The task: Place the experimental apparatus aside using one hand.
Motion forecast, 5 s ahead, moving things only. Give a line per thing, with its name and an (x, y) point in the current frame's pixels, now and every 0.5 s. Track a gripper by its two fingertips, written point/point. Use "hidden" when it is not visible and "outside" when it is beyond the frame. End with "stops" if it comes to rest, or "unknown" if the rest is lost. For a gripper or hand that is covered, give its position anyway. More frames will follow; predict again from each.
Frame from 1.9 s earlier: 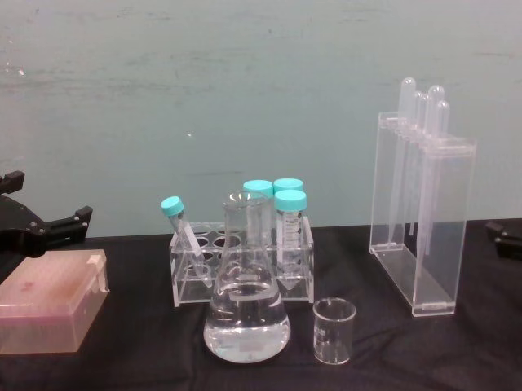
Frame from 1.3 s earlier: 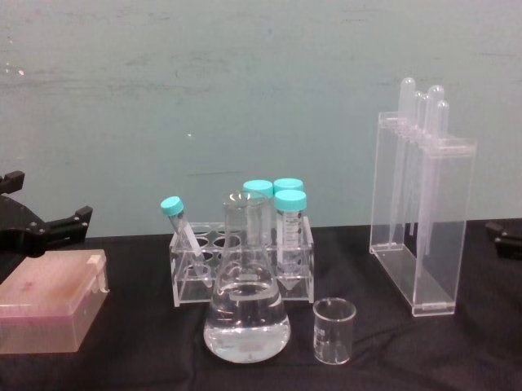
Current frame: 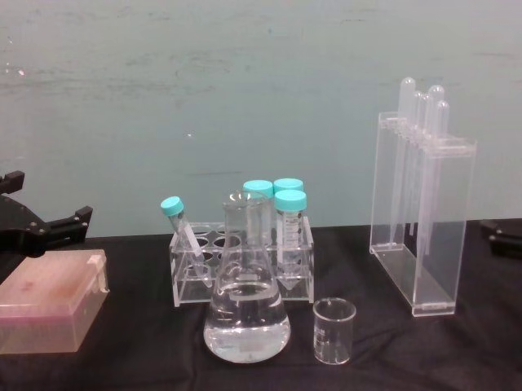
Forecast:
robot's right gripper: (487, 227)/outside (471, 217)/outside (450, 191)/(520, 163) (427, 163)/(500, 140) (415, 139)/(491, 119) (419, 131)/(496, 116) (413, 134)/(488, 121) (407, 138)/(480, 127) (400, 139)/(472, 129) (396, 139)/(468, 128) (394, 137)/(465, 127)

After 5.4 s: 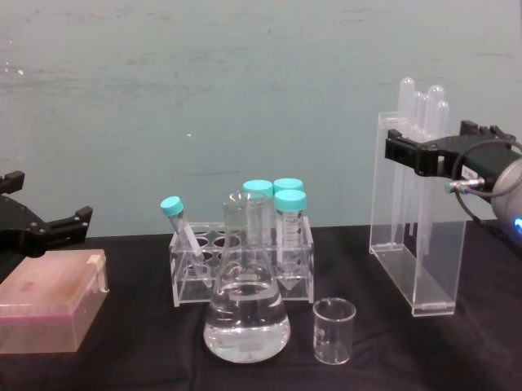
robot's right gripper: (394, 138)/(464, 128) (391, 140)/(460, 129) (391, 140)/(460, 129) (390, 142)/(459, 131) (390, 141)/(459, 131) (390, 138)/(458, 127) (390, 138)/(458, 127) (390, 138)/(458, 128) (392, 138)/(456, 128) (403, 136)/(445, 129) (403, 136)/(445, 129)

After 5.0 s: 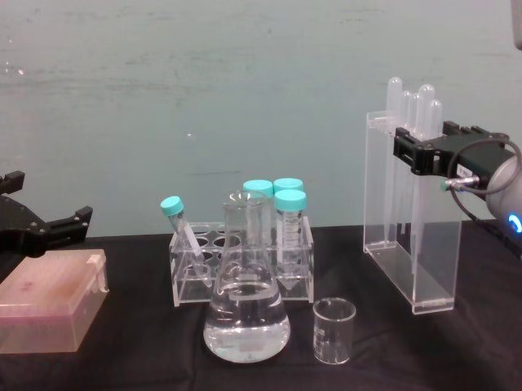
clear acrylic pipette rack with droppers: (413, 202) (419, 200) (425, 198) (431, 191) (440, 183) (454, 178) (475, 175) (496, 174) (514, 174) (520, 174) (520, 175)
robot's right gripper: (403, 136)/(445, 129) (408, 132)/(450, 127) (411, 124)/(454, 119) (416, 116)/(459, 110) (426, 108)/(470, 102) (441, 103)/(485, 96) (463, 100)/(507, 94) (493, 98)/outside (517, 97)/outside outside outside

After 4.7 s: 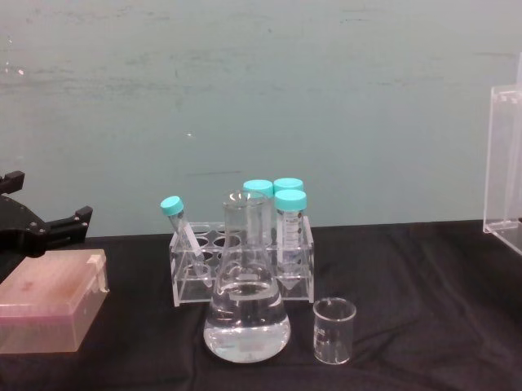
clear acrylic pipette rack with droppers: (520, 174) (520, 176) (520, 179) (520, 181) (520, 184) (520, 186) (520, 188) (520, 187) (520, 191) stops

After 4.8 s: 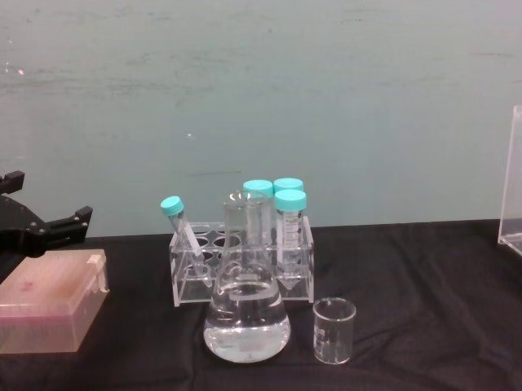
robot's right gripper: outside outside outside outside outside outside outside outside (471, 73)/outside (399, 132)/(451, 104) (358, 201)/(402, 171)

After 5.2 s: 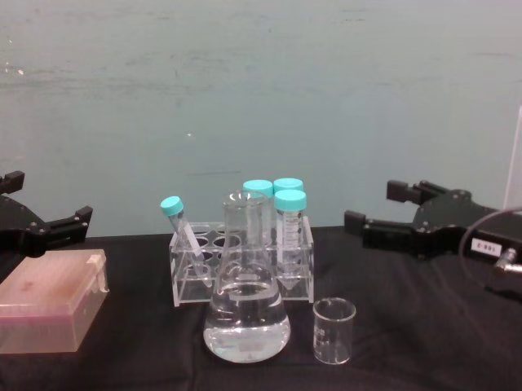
robot's right gripper: (347, 219)/(389, 189) (326, 255)/(362, 217) (317, 280)/(346, 236) (313, 297)/(340, 252) (313, 307)/(339, 262) (309, 317)/(334, 272) (305, 327)/(330, 281) (301, 332)/(326, 286) (304, 335)/(330, 291) stops

